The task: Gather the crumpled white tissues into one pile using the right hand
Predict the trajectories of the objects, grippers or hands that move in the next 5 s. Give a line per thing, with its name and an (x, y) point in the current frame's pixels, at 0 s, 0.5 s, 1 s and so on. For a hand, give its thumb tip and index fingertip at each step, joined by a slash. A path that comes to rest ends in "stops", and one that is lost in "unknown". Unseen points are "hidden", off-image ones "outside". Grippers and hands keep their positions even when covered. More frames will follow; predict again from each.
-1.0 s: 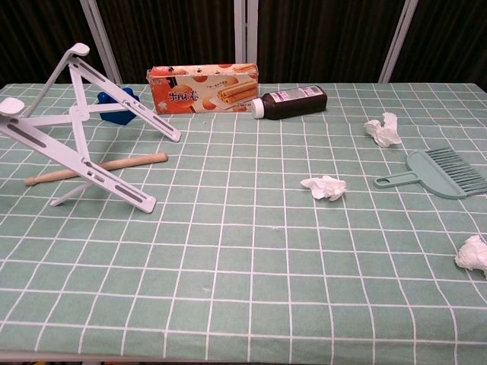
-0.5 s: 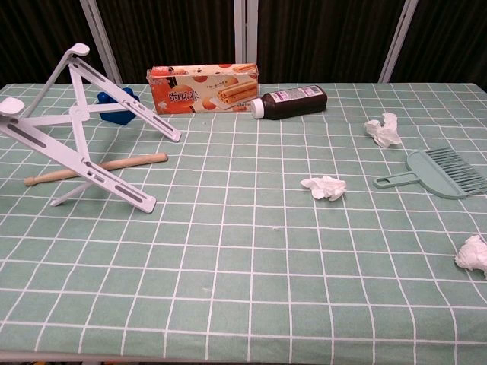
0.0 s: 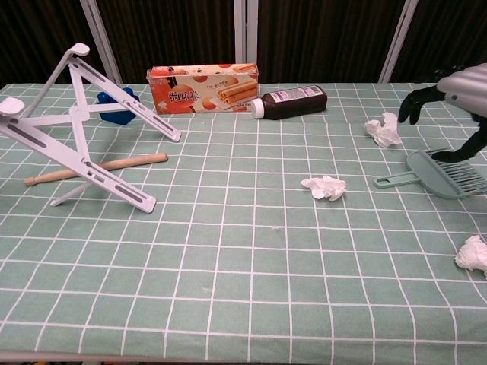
green hand brush: (439, 174) (439, 174) (438, 170) (437, 160) (447, 90) (378, 114) (340, 134) (383, 125) hidden (485, 213) (452, 159)
crumpled white tissue: (384, 131) (384, 131) (384, 131) (384, 131) (384, 131) (378, 132) (328, 156) (313, 159) stops
crumpled white tissue: (474, 255) (474, 255) (474, 255) (474, 255) (474, 255) (474, 255) (474, 255) (474, 255) (474, 255) (474, 255) (438, 226)
right robot hand: (433, 157)/(412, 122) (413, 176)/(391, 150) (403, 183)/(383, 163) (399, 172)/(387, 158) (413, 85)/(407, 69) (353, 91)/(352, 81) (328, 105)/(322, 91) (387, 87)/(380, 72) outside outside (449, 106)/(444, 96)

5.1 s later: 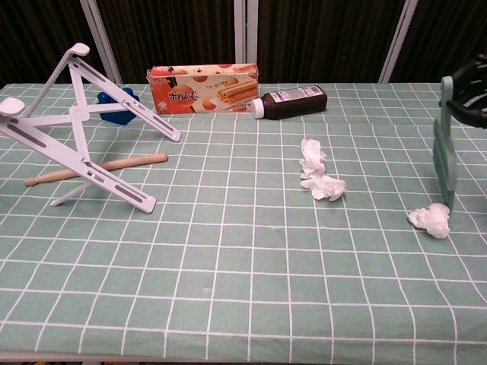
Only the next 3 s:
green hand brush: (445, 148) (419, 119) (421, 165) (343, 144) (364, 117) (438, 141) (457, 171)
crumpled white tissue: (313, 159) (313, 159) (313, 159) (311, 159) (297, 157) stops
crumpled white tissue: (324, 187) (324, 187) (324, 187) (314, 189) (294, 192) stops
crumpled white tissue: (431, 220) (412, 202) (412, 203) (337, 183) (322, 181) stops
right robot hand: (449, 106)/(444, 96) (426, 71)/(424, 59) (419, 122)/(415, 110) (336, 104)/(333, 91) (368, 71)/(364, 57) (415, 129)/(407, 116) (443, 155)/(427, 119)

